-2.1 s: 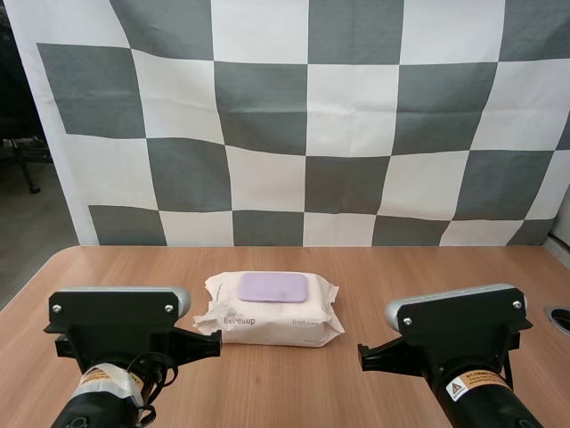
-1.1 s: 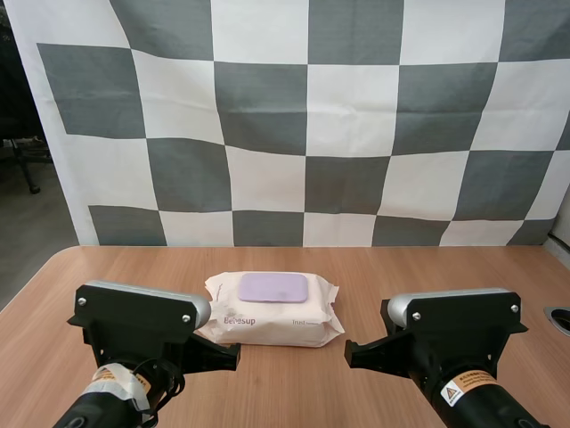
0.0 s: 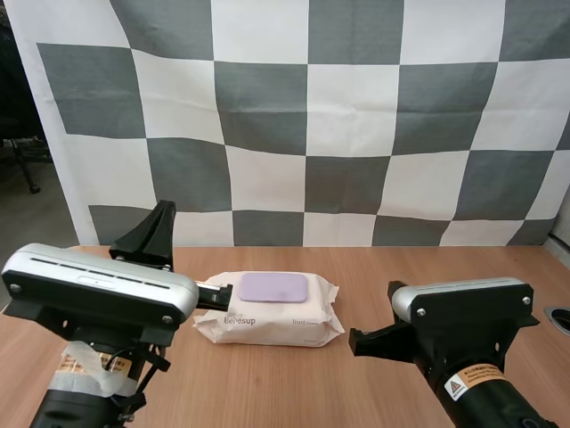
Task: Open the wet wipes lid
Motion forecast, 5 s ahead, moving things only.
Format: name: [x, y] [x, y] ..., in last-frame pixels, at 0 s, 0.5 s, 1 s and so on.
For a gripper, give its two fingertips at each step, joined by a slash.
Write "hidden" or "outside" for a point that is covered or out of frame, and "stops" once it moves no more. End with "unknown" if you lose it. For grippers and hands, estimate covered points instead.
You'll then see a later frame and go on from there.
robot's left gripper: [166, 205]/[166, 205] [48, 32]/[48, 32] outside outside [171, 263]/[175, 269] [173, 266]/[174, 266] [169, 281]/[169, 281] [215, 309]/[215, 309] [210, 288]/[231, 306] [208, 302]/[228, 319] [215, 301]/[234, 319]
robot's right gripper: [399, 287]/[399, 287] [463, 144]/[463, 144] [445, 28]/[445, 28] [435, 14]/[435, 14] [389, 271]/[389, 271] [376, 292]/[376, 292] [376, 286]/[376, 286] stops

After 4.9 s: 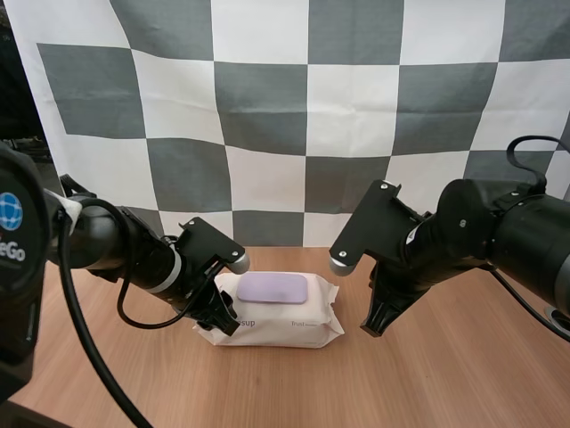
wet wipes pack with purple lid: [270, 309] [268, 310] [274, 311] [280, 312] [285, 315] stops
robot's left gripper: [215, 302]/[234, 320] [217, 313]/[231, 327] [225, 327]/[226, 328] [242, 326]/[242, 326] [255, 327]/[255, 328] stops
robot's right gripper: [378, 286]/[378, 286] [378, 287]/[378, 287] [378, 283]/[378, 283] [347, 302]/[347, 302] [317, 324]/[320, 300] [310, 320]/[314, 298] [311, 313]/[316, 292] [306, 313]/[312, 292] [308, 317]/[313, 296] [304, 309]/[310, 292] [305, 301]/[306, 299]

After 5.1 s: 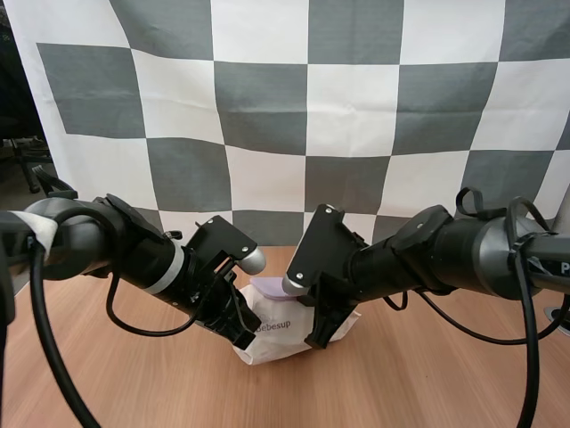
robot's left gripper: [257, 326]/[257, 326] [257, 326]/[257, 326] [254, 325]/[254, 325] [249, 334]/[249, 334] stops
robot's right gripper: [304, 299]/[304, 297] [301, 289]/[301, 289] [306, 291]/[306, 291] [302, 314]/[309, 291] [296, 312]/[301, 288] [304, 315]/[307, 293] [305, 307]/[305, 302] [302, 311]/[304, 294] [304, 314]/[306, 299] [303, 310]/[306, 295] [300, 302]/[301, 300]

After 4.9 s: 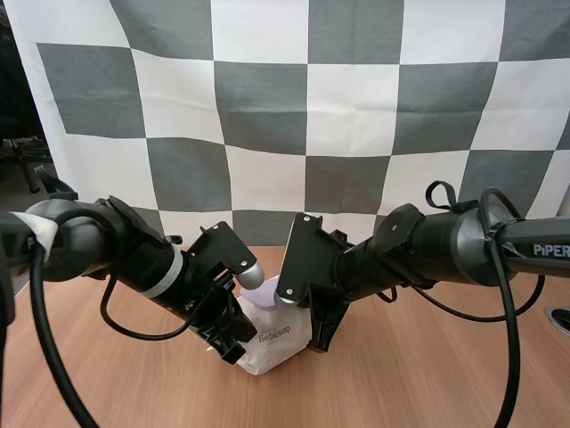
wet wipes pack with purple lid: [279, 319] [274, 319] [274, 319] [273, 317] [273, 317] [271, 315] [270, 314] [268, 313] stops
robot's left gripper: [252, 334]/[252, 335] [252, 335]/[253, 335] [252, 335]/[253, 335] [253, 334]/[253, 334] [253, 333]/[253, 333] [253, 328]/[253, 328] [250, 326]/[250, 326] [250, 326]/[250, 326] [235, 313]/[235, 313] [220, 298]/[231, 311] [181, 224]/[220, 259]
robot's right gripper: [300, 303]/[301, 300] [294, 285]/[294, 284] [291, 272]/[291, 271] [285, 260]/[285, 260] [280, 255]/[280, 255] [275, 251]/[275, 251] [273, 256]/[273, 256] [269, 253]/[269, 253] [290, 230]/[290, 230] [313, 219]/[317, 210] [382, 211]/[408, 173]

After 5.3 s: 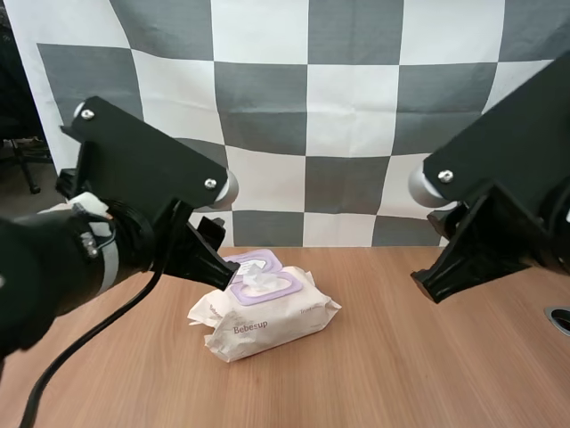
robot's left gripper: [161, 195]/[217, 227] [121, 179]/[198, 205] [156, 250]/[156, 250] [172, 287]/[172, 287] [196, 307]/[196, 307] [176, 298]/[176, 298] [162, 307]/[162, 307] [162, 308]/[162, 308] [161, 305]/[161, 305] [173, 305]/[173, 305] [173, 305]/[173, 305]
robot's right gripper: [435, 221]/[470, 195] [439, 199]/[469, 188] [446, 235]/[447, 235] [418, 268]/[421, 267] [406, 289]/[409, 288] [400, 307]/[403, 306] [402, 307]/[405, 307] [406, 305]/[409, 304] [427, 304]/[430, 302] [420, 304]/[423, 303] [419, 306]/[422, 306]

